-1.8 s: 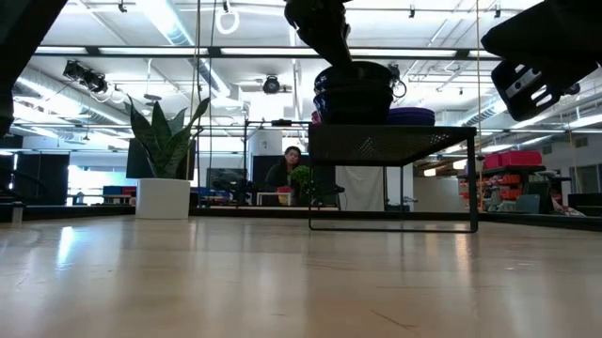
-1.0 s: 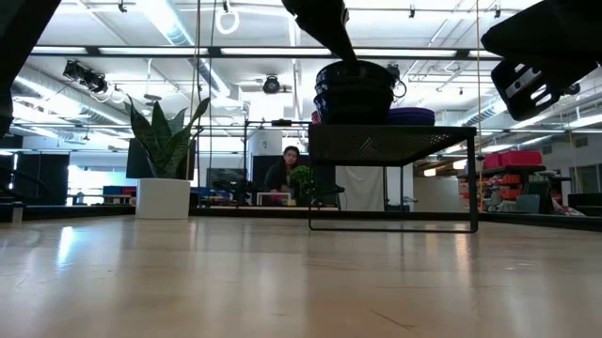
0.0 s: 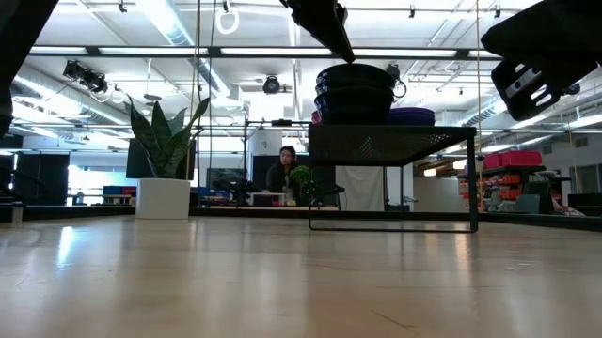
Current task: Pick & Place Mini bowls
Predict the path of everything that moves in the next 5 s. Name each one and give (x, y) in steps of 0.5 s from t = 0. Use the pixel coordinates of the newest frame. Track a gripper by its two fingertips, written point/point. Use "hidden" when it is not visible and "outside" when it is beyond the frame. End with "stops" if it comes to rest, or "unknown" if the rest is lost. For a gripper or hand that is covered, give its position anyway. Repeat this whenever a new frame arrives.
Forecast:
robot's left gripper: (351, 61)/(347, 57) (347, 68)/(344, 65) (330, 33)/(326, 28) (292, 66)/(291, 65) (235, 62)/(235, 62) (210, 58)/(210, 57) (209, 48)/(209, 47) (202, 37)/(201, 36) (201, 37)/(201, 36) (202, 39)/(202, 38) (163, 61)/(163, 61)
robot's right gripper: (492, 38)/(488, 42) (492, 38)/(488, 42) (497, 40)/(494, 44) outside outside outside outside outside (505, 63)/(505, 63) (481, 79)/(480, 80) (482, 78)/(479, 81)

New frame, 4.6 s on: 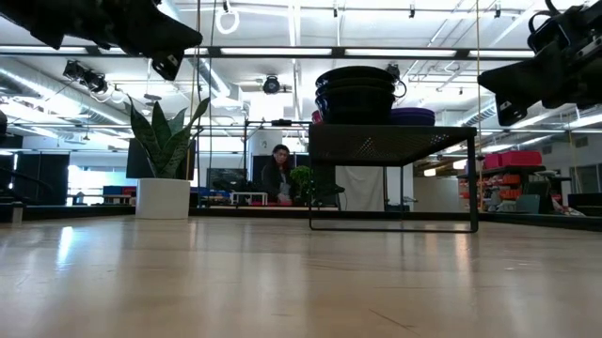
robot's left gripper: (202, 40)/(201, 39) (154, 58)/(154, 57) (153, 81)/(153, 81) (146, 78)/(145, 77) stops

